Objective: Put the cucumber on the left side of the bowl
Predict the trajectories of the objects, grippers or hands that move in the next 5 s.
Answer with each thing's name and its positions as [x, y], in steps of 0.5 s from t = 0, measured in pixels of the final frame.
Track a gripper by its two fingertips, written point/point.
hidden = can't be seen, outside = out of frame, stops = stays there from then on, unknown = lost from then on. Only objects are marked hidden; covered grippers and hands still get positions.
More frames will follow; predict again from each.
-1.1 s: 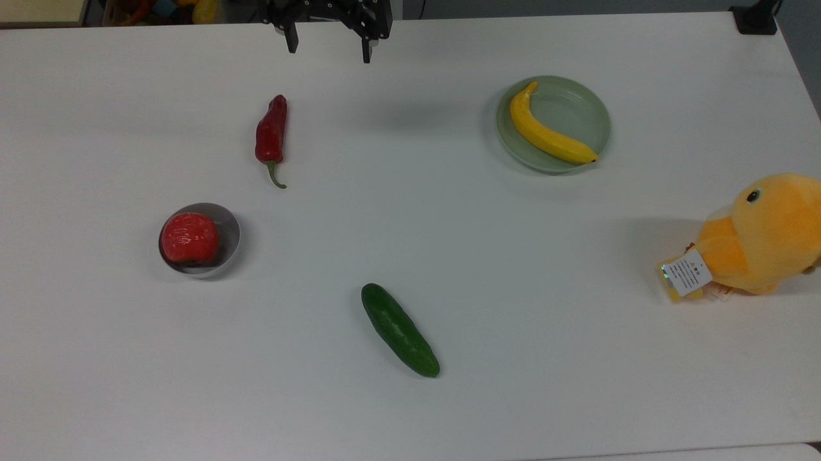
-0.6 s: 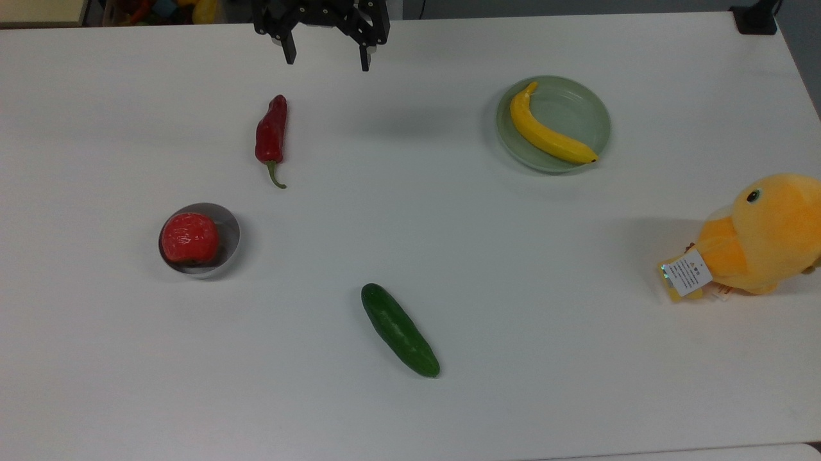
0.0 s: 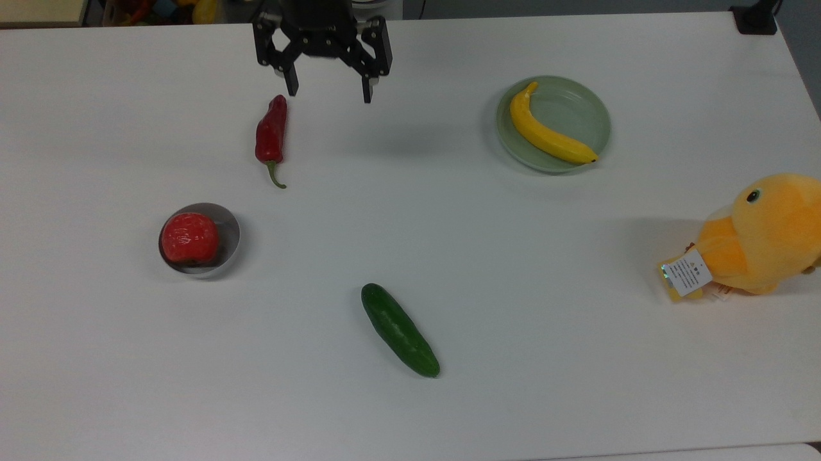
green cucumber: [399, 330] [399, 330] [399, 330] [399, 330] [399, 330] [399, 330] [399, 331] [399, 333] [391, 310] [356, 256] [297, 221]
gripper: [297, 93]/[364, 99] [317, 164]/[385, 166] [324, 222]/[389, 218] [332, 269]/[393, 256] [349, 294]/[406, 278] [355, 305]/[410, 283] [355, 319]/[406, 297] [365, 320]/[390, 308] [363, 304]/[389, 292] [323, 236]/[350, 226] [269, 198]/[297, 192]

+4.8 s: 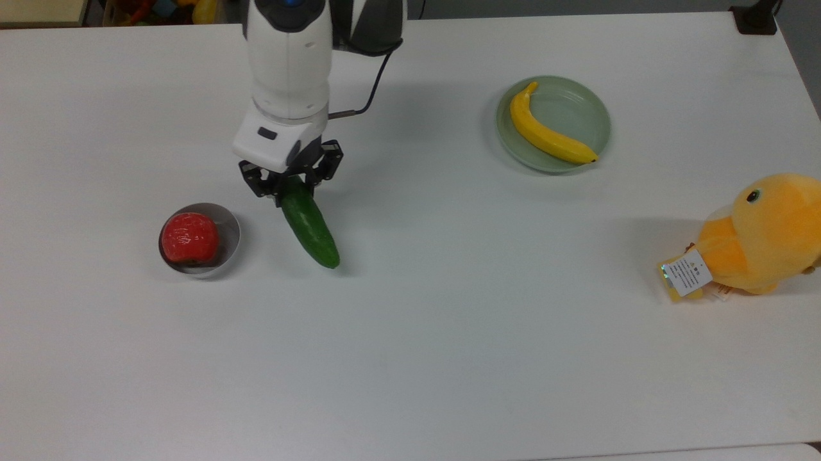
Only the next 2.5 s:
green cucumber: [307, 222] [280, 220] [260, 220] [265, 224] stops
gripper: [280, 202]/[308, 195] [257, 196]/[285, 191] [234, 195]/[266, 189] [214, 184]/[271, 174] [215, 105]/[281, 109] [312, 72]/[379, 80]

